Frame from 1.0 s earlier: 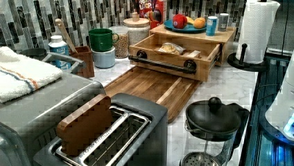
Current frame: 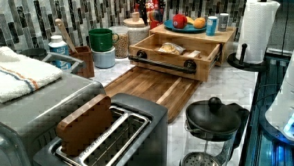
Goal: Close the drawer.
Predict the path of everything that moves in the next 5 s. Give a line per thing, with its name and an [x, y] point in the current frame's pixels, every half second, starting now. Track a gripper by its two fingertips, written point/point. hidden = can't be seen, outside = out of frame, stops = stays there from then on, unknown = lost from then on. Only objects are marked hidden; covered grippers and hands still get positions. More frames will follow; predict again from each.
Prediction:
wooden drawer with black bar handle: [175, 55] [175, 55] [175, 55] [175, 55] [175, 55] [177, 54] [181, 51] [185, 48] [188, 45] [191, 43] [191, 42]
black robot gripper: [146, 25]/[162, 21] [141, 34]/[160, 28] [137, 50]/[149, 45] [144, 68]/[146, 65] [155, 78]/[157, 76] [163, 73]/[165, 71] [166, 66]/[167, 65] [168, 62]/[169, 60] [171, 58]/[172, 57] [174, 55]/[176, 54] [175, 55]/[177, 53]

